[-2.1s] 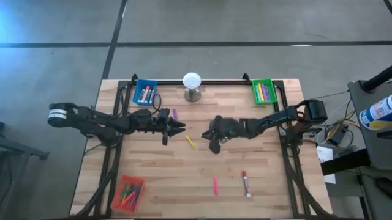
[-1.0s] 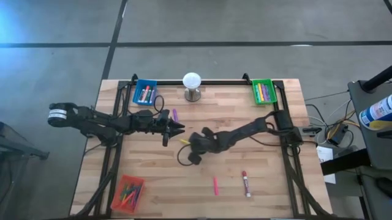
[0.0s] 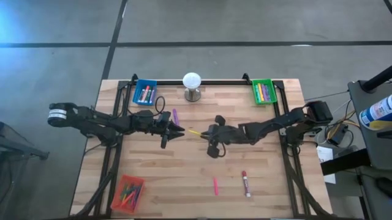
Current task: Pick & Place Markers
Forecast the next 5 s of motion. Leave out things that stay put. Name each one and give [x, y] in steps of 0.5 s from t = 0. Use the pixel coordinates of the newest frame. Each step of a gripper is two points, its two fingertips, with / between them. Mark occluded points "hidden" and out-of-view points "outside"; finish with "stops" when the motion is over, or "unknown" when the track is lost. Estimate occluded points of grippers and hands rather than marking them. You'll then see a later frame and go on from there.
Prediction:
thin yellow marker: [197, 133] [192, 132] [191, 132] [191, 132] [187, 140] [160, 176] [139, 193] stops
robot's left gripper: [184, 130]/[184, 134] [186, 129]/[185, 133] [186, 130]/[186, 133] [187, 130]/[186, 131] [186, 133]/[186, 134] [158, 170]/[158, 171] [132, 189]/[132, 190] [127, 188]/[129, 191] [160, 174]/[160, 174] [187, 145]/[187, 145] [187, 141]/[187, 141]
robot's right gripper: [201, 136]/[202, 135] [198, 136]/[198, 134] [196, 136]/[197, 134] [196, 135]/[197, 134] [206, 132]/[208, 125] [219, 132]/[221, 127] [223, 131]/[224, 127] [223, 132]/[224, 128] [223, 134]/[224, 131] [228, 136]/[229, 135] [225, 159]/[226, 158]

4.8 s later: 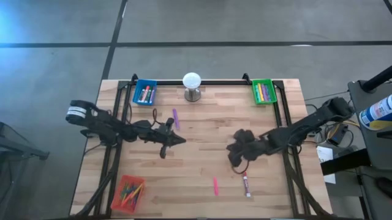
white marker with red cap: [246, 184] [246, 184] [246, 184] [240, 177] [230, 164] [220, 152] [213, 139] [208, 131] [208, 130] [180, 105] [156, 92]
robot's left gripper: [186, 141]/[186, 141] [187, 142]/[187, 142] [186, 144]/[186, 144] [187, 142]/[187, 142] [188, 136]/[188, 136] [192, 132]/[192, 132] [201, 131]/[201, 133] [207, 130]/[207, 135] [209, 131]/[209, 133] [183, 109]/[184, 111] [145, 88]/[147, 89]
robot's right gripper: [228, 147]/[228, 146] [230, 171]/[234, 169] [245, 178]/[250, 175] [240, 179]/[244, 177] [233, 172]/[235, 170] [214, 150]/[214, 148] [212, 137]/[212, 135] [207, 129]/[207, 126] [206, 128]/[207, 125] [212, 126]/[213, 119] [212, 127]/[212, 122]

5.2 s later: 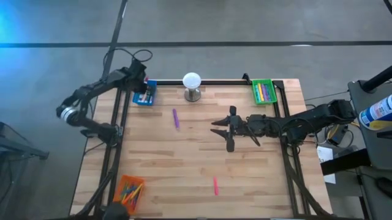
white marker with red cap: [146, 87] [146, 90] [146, 94] stops
purple highlighter: [176, 119] [176, 119] [176, 119] [176, 119] [176, 119] [176, 119] hidden hidden [194, 119] [194, 120] [199, 118]
robot's left gripper: [143, 90]/[144, 90] [142, 94]/[145, 95] [149, 95]/[153, 97] [166, 112]/[170, 113] [172, 118]/[177, 118] [173, 120]/[177, 121] [175, 122]/[177, 123] [194, 118]/[195, 119] [195, 121]/[195, 123] stops
robot's right gripper: [211, 129]/[212, 124] [211, 131]/[212, 126] [213, 132]/[213, 128] [216, 131]/[216, 129] [217, 132]/[217, 130] [217, 132]/[217, 130] [218, 129]/[218, 127] [213, 122]/[214, 118] [197, 118]/[198, 112] [194, 116]/[194, 111] [193, 115]/[193, 113]

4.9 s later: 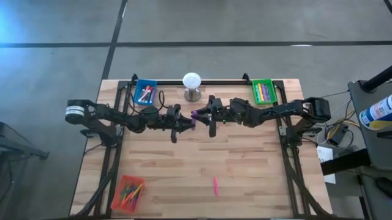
purple highlighter: [194, 120] [223, 108] [252, 96] [265, 92] stops
robot's left gripper: [195, 122]/[195, 124] [194, 119]/[195, 123] [194, 119]/[194, 123] [182, 116]/[182, 121] [174, 118]/[174, 123] [173, 119]/[173, 124] [173, 123]/[173, 123] [171, 125]/[171, 125] [171, 123]/[171, 123] [171, 124]/[171, 124] [171, 130]/[171, 130]
robot's right gripper: [192, 115]/[192, 113] [208, 102]/[209, 100] [252, 83]/[253, 82] [261, 82]/[263, 81] [265, 86]/[267, 85] [259, 90]/[263, 88] [239, 128]/[239, 128] [224, 163]/[225, 163] [213, 181]/[217, 178] [215, 182]/[217, 181] [210, 171]/[211, 170]

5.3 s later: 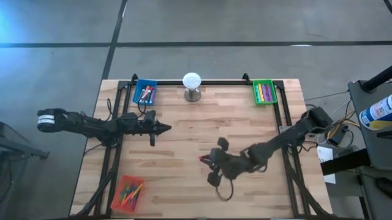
thin pink marker: [205, 161] [199, 149] [192, 136] [185, 128] [181, 126] [181, 125] [165, 152] [138, 185] [130, 191] [129, 195] [129, 196]
robot's left gripper: [171, 127]/[171, 127] [172, 129]/[173, 130] [178, 130]/[178, 135] [184, 125]/[183, 131] [184, 127]/[184, 129] [182, 126]/[182, 128] [165, 153]/[165, 155] [137, 185]/[138, 186] [124, 194]/[126, 196] [124, 195]/[127, 197] [147, 180]/[148, 181]
robot's right gripper: [202, 160]/[202, 159] [194, 148]/[194, 147] [191, 131]/[191, 130] [182, 124]/[182, 123] [180, 125]/[180, 123] [196, 131]/[196, 125] [212, 135]/[212, 135] [215, 138]/[215, 138] stops

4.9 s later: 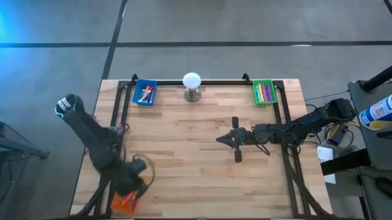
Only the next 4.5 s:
robot's left gripper: [139, 187]/[141, 189] [179, 144]/[179, 144] [179, 115]/[179, 115] [169, 114]/[169, 114] [165, 118]/[165, 118] [165, 124]/[165, 124] [162, 124]/[162, 124] [155, 118]/[155, 118] stops
robot's right gripper: [216, 140]/[216, 140] [217, 136]/[217, 136] [219, 117]/[219, 117] [235, 114]/[235, 114] [244, 115]/[244, 115] [244, 115]/[244, 115] [246, 112]/[246, 112] [254, 105]/[254, 105] stops

